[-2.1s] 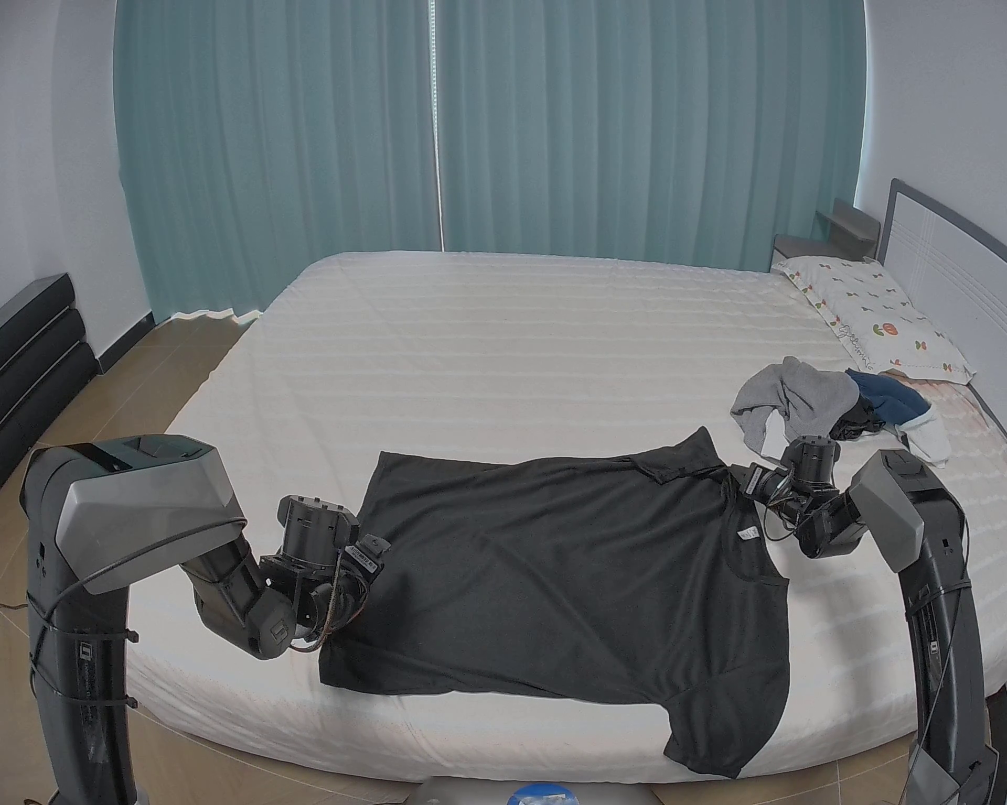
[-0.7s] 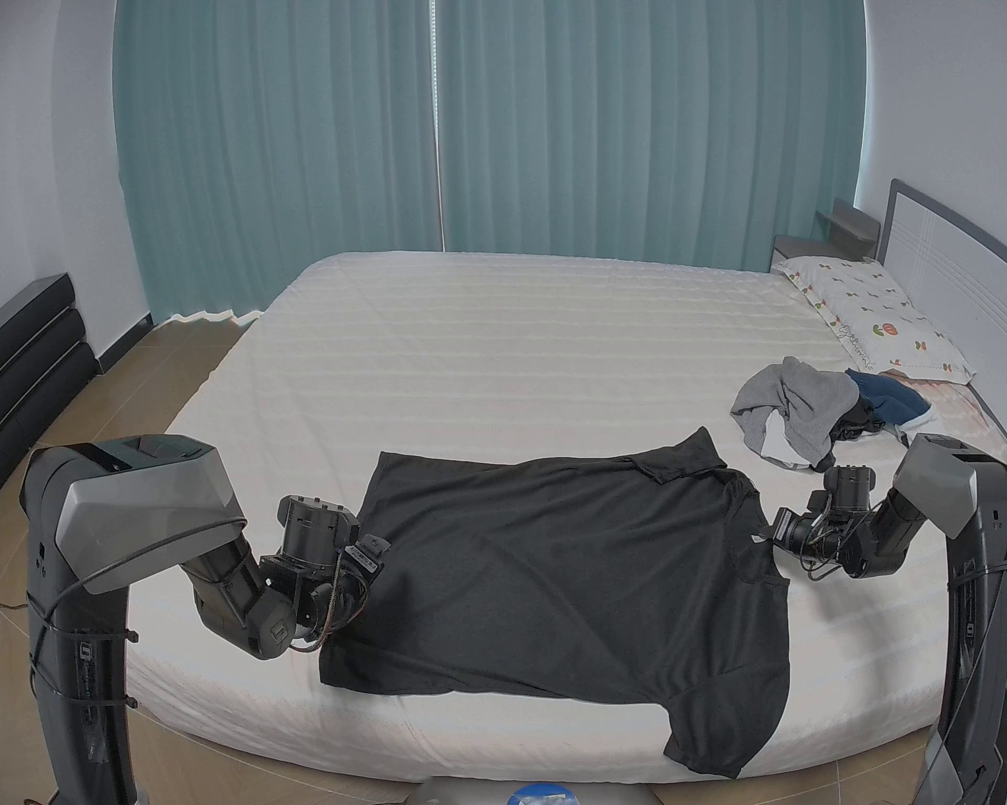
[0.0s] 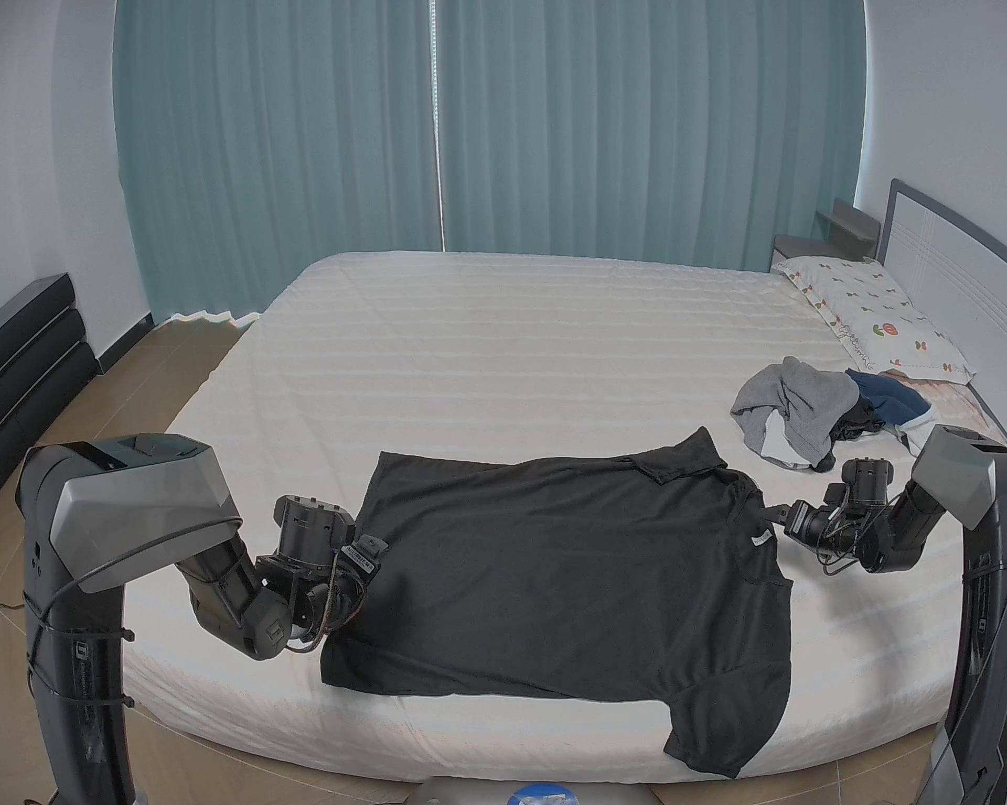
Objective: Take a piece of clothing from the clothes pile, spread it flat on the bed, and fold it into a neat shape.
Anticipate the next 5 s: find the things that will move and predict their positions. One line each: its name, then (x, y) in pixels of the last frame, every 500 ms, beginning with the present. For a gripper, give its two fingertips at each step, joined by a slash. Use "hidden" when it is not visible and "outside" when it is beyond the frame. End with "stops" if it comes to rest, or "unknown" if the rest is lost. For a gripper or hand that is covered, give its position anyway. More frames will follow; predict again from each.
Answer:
black T-shirt: (576, 583) (576, 583) (574, 567) (572, 554) (571, 555) (569, 556) (570, 559) (577, 569) (576, 574) (575, 575) (577, 598)
robot's left gripper: (342, 602)/(382, 548) (341, 598)/(382, 541) (329, 638)/(374, 586) (327, 651)/(383, 611) (329, 637)/(332, 635) (311, 640)/(314, 638) (310, 651)/(313, 649) (316, 676)/(319, 674) (310, 690)/(353, 671) (297, 655)/(354, 617) (296, 639)/(347, 595)
robot's right gripper: (761, 508)/(797, 531) (766, 539)/(802, 568) (770, 561)/(800, 598) (775, 577)/(805, 615) (766, 602)/(802, 630) (755, 605)/(784, 621) (784, 623)/(786, 624) (806, 632)/(808, 633) (786, 629)/(814, 637) (787, 584)/(814, 616) (781, 574)/(804, 612)

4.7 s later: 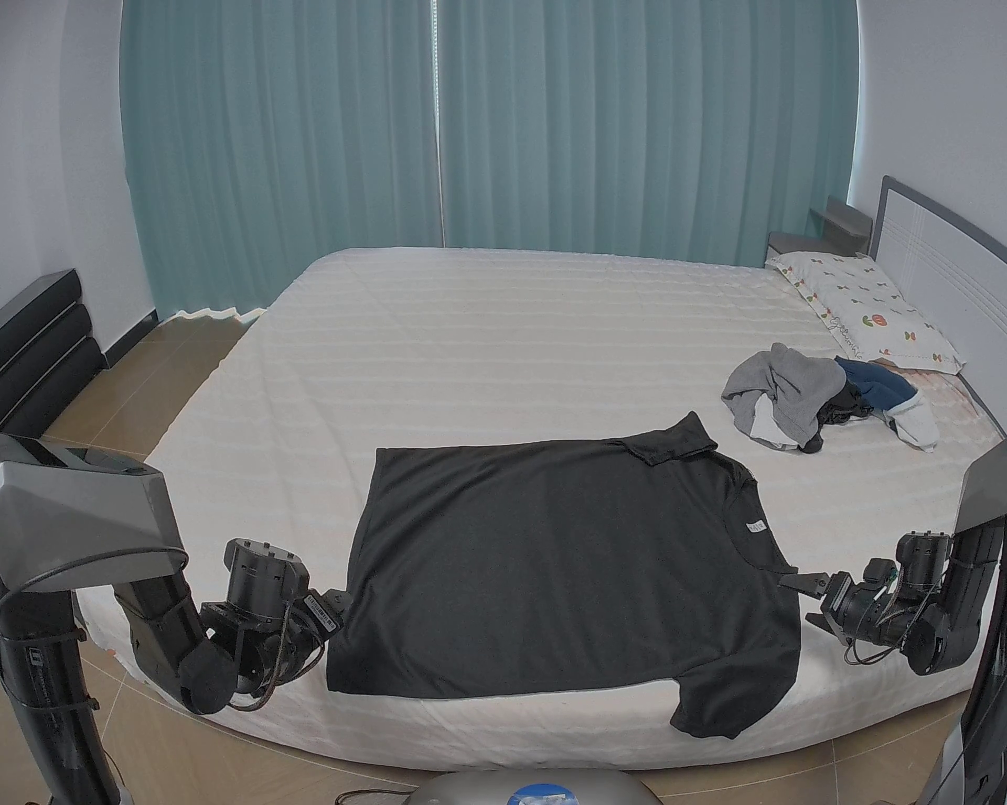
black T-shirt: (574, 575) (579, 613) (581, 618) (581, 615) (581, 612) (581, 610) stops
robot's left gripper: (293, 642)/(346, 599) (295, 637)/(345, 592) (302, 606)/(348, 556) (324, 526)/(366, 473) (352, 478)/(392, 433) (362, 492)/(401, 450) (376, 487)/(392, 470) (367, 457)/(369, 454) (359, 453)/(361, 450) (344, 475)/(382, 435) (320, 492)/(358, 446)
robot's right gripper: (785, 575)/(810, 610) (779, 577)/(802, 614) (778, 577)/(800, 615) (777, 578)/(799, 614) (775, 584)/(797, 621) (773, 586)/(796, 622) (773, 586)/(796, 622) (773, 586)/(796, 622) (773, 586)/(796, 623) (773, 586)/(796, 623) (772, 547)/(798, 583)

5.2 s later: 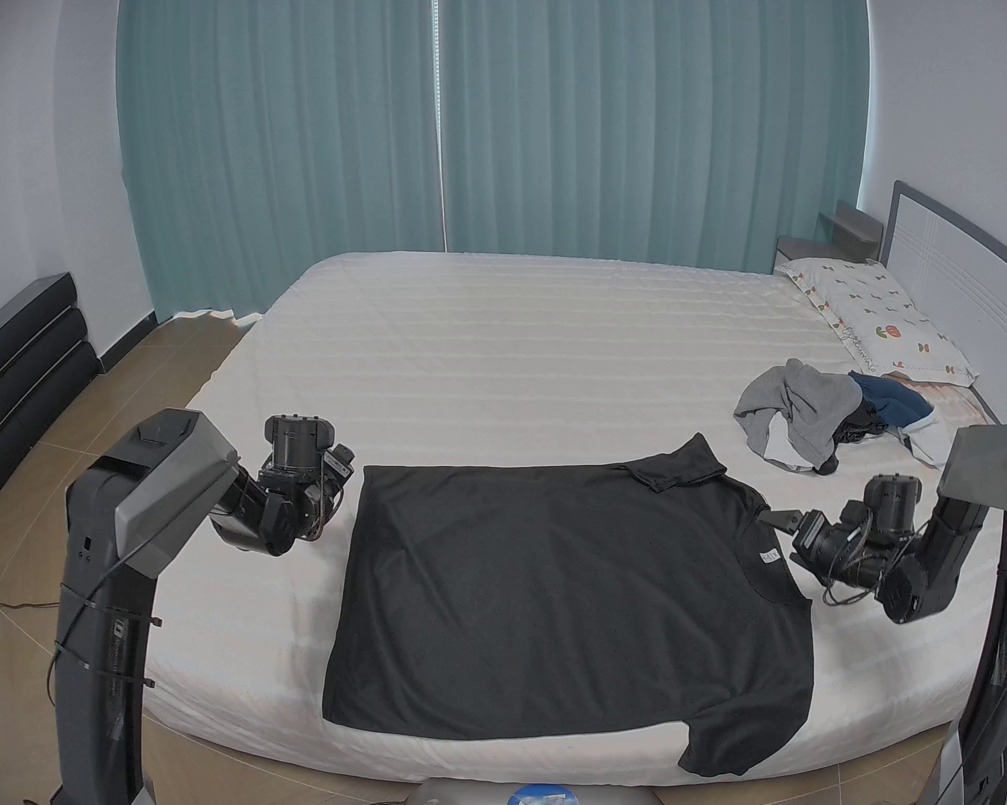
robot's left gripper: (310, 507)/(347, 457) (318, 571)/(353, 514) (330, 587)/(364, 530) (330, 593)/(365, 536) stops
robot's right gripper: (762, 508)/(792, 546) (706, 433)/(744, 474) (676, 451)/(714, 487) (665, 444)/(699, 477) (702, 365)/(730, 398) (707, 407)/(735, 440) (712, 438)/(745, 463) (734, 459)/(735, 460) (744, 457)/(746, 458) (738, 436)/(770, 463) (755, 459)/(787, 491)

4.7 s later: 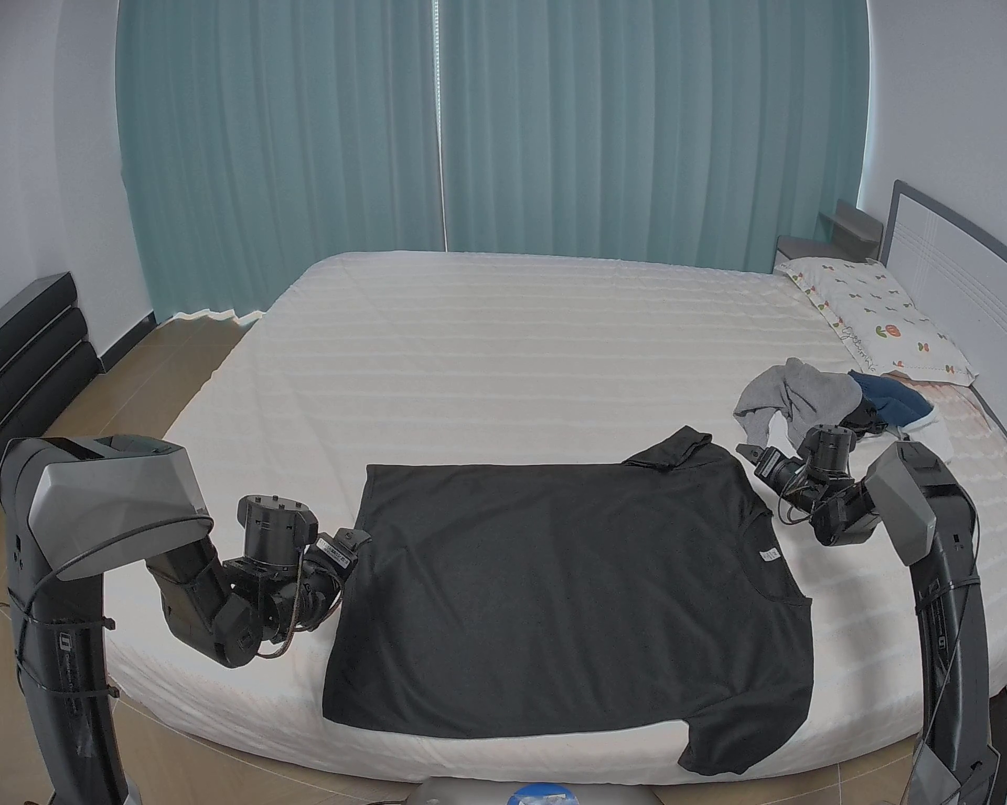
black T-shirt: (577, 602) (577, 602) (577, 592) (577, 576) (575, 562) stops
robot's left gripper: (330, 596)/(366, 539) (332, 603)/(367, 546) (335, 618)/(372, 562) (336, 626)/(374, 571) (323, 643)/(375, 603) (320, 663)/(382, 638) (323, 658)/(387, 636) (332, 658)/(381, 641) (344, 651)/(348, 649) (340, 641)/(343, 639) (337, 635)/(340, 633)
robot's right gripper: (744, 444)/(776, 472) (762, 482)/(794, 515) (776, 548)/(804, 587) (773, 584)/(797, 625) (769, 591)/(793, 631) (767, 593)/(792, 633) (766, 594)/(791, 634) (766, 594)/(791, 634) (767, 594)/(793, 634) (778, 601)/(808, 634) (783, 602)/(815, 633)

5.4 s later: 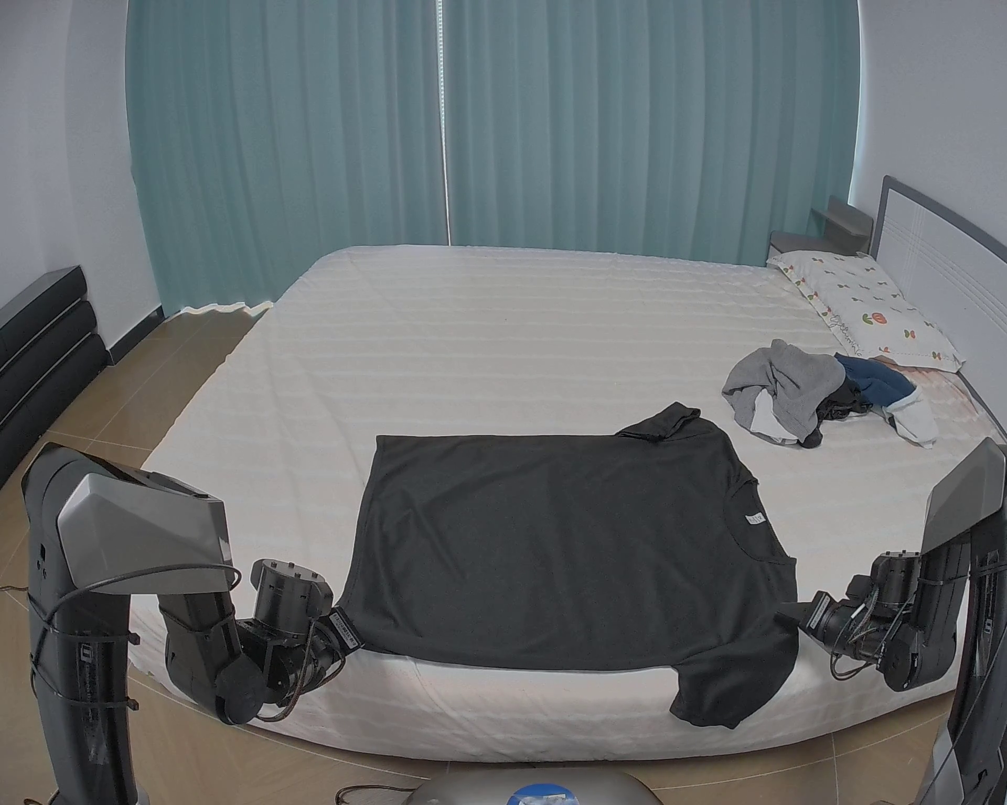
black T-shirt: (574, 557) (573, 553) (573, 552) (573, 552) (573, 552) (575, 553) (577, 555) (577, 560) (577, 575) (576, 594) (573, 600)
robot's left gripper: (336, 634)/(340, 632) (335, 633)/(338, 631) (335, 634)/(338, 632) (335, 635)/(338, 633) (336, 636)/(340, 634) (337, 638)/(340, 636) (335, 638)/(338, 636) (327, 653)/(330, 651) (319, 674)/(323, 673) (310, 702)/(314, 702) (302, 719)/(307, 719)
robot's right gripper: (784, 601)/(797, 613) (780, 571)/(782, 573) (771, 549)/(799, 575) (771, 601)/(804, 623) (758, 639)/(796, 651) (754, 637)/(781, 644) (788, 651)/(791, 652) (809, 661)/(811, 662) (819, 685)/(821, 686) (831, 690)/(834, 691) (832, 705)/(835, 705)

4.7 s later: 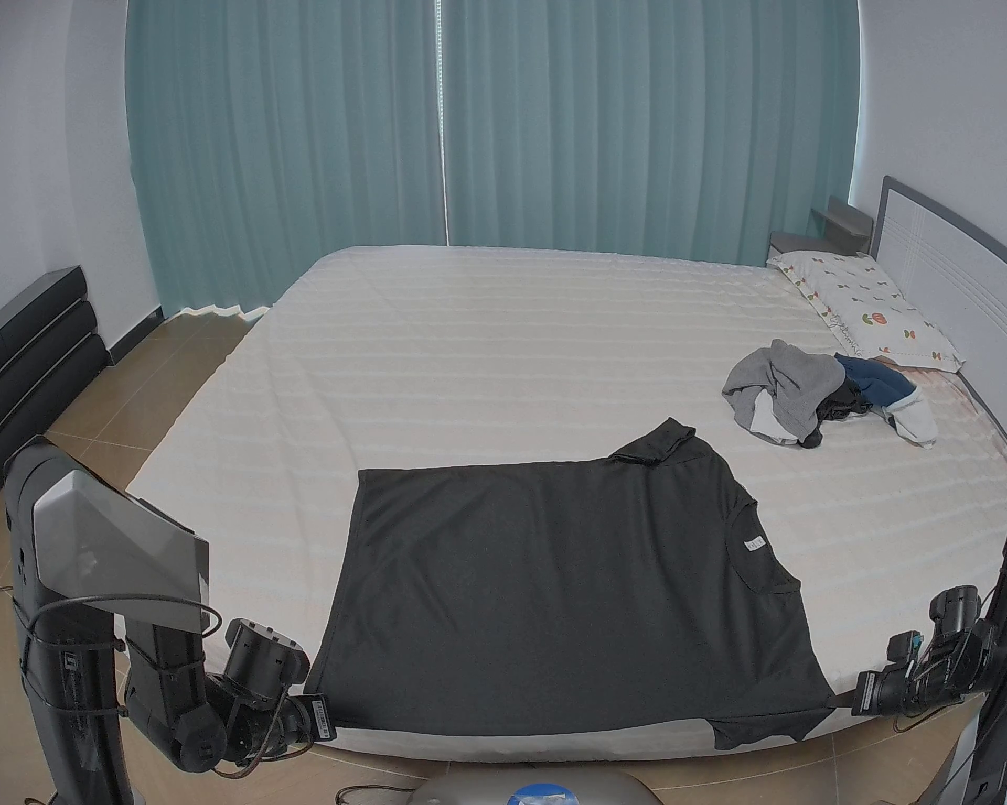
black T-shirt: (574, 599) (573, 601) (574, 569) (576, 562) (575, 560) (574, 559) (574, 558) (574, 560) (575, 568) (576, 588) (576, 591)
robot's left gripper: (306, 712)/(310, 711) (306, 703)/(310, 703) (313, 621)/(317, 619) (324, 596)/(328, 594) (329, 586)/(332, 584) (338, 581)/(341, 579) (341, 577)/(344, 574) (316, 598)/(362, 555) (304, 585)/(341, 532) (307, 586)/(344, 532) (346, 633)/(396, 584)
robot's right gripper: (832, 698)/(834, 698) (838, 681)/(840, 681) (831, 605)/(833, 606) (821, 565)/(823, 566) (798, 553)/(801, 554) (791, 543)/(793, 544) (777, 545)/(779, 546) (762, 525)/(791, 559) (771, 521)/(791, 565) stops

